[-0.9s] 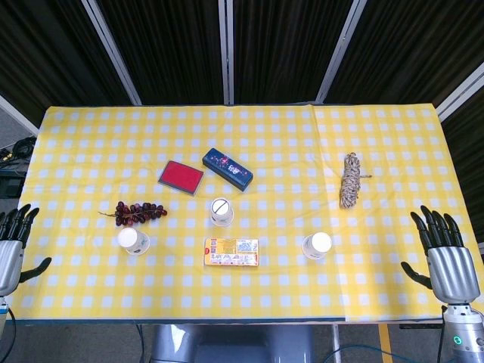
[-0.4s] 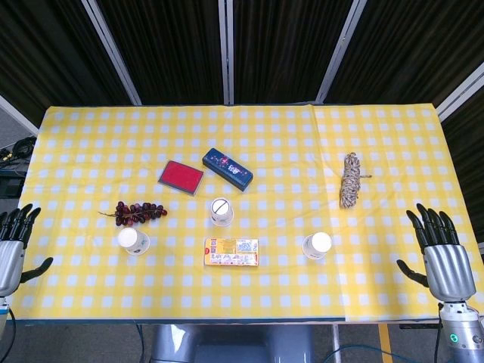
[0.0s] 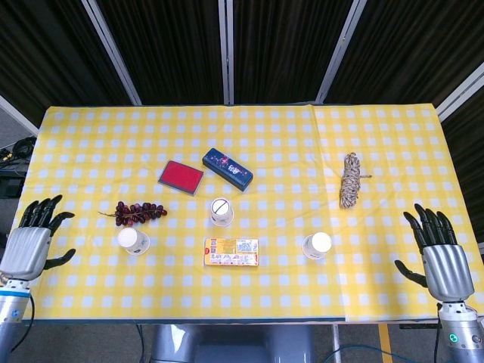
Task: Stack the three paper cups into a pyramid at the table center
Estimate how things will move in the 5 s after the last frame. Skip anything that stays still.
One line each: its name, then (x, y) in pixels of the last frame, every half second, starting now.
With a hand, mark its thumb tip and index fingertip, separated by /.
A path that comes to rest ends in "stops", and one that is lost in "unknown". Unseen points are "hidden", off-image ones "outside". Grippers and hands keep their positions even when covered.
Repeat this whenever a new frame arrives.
white paper cup: (134, 241) (134, 241) (134, 241) (139, 237) (157, 221) (180, 210) (200, 211) (205, 212) stops
left robot hand: (74, 250)/(73, 216) (110, 250)/(116, 214) (128, 252)/(135, 219) (131, 245)/(140, 220) (149, 229)/(158, 205) (172, 218)/(180, 195) (193, 217)/(203, 196) (199, 220)/(209, 195) (187, 224)/(198, 182) (130, 231)/(135, 185) (97, 240)/(95, 192)
right robot hand: (396, 262)/(405, 213) (402, 262)/(413, 214) (407, 261)/(421, 213) (407, 261)/(421, 212) (409, 259)/(424, 210) (412, 256)/(428, 207) (415, 253)/(433, 205) (414, 253)/(431, 205) (409, 255)/(424, 208) (385, 257)/(391, 213) (347, 257)/(342, 220)

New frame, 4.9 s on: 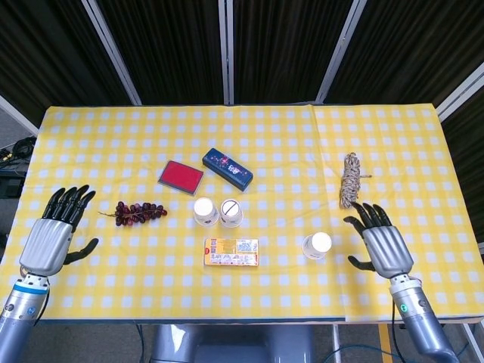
white paper cup: (317, 246) (317, 246) (317, 246) (316, 245) (311, 239) (291, 221) (253, 208) (228, 208) (217, 206) stops
left robot hand: (97, 240)/(95, 192) (96, 241)/(95, 194) (96, 243)/(95, 195) (97, 242)/(96, 194) (96, 241)/(94, 193) (91, 239)/(88, 190) (85, 236)/(79, 186) (84, 234)/(77, 184) (84, 234)/(78, 184) stops
right robot hand: (349, 257)/(344, 219) (339, 258)/(334, 225) (329, 259)/(323, 230) (321, 257)/(316, 229) (314, 249)/(310, 226) (296, 232)/(291, 208) (258, 219)/(251, 194) (232, 218)/(223, 194) (221, 215)/(212, 192) (219, 216)/(210, 194) (223, 216)/(210, 186)

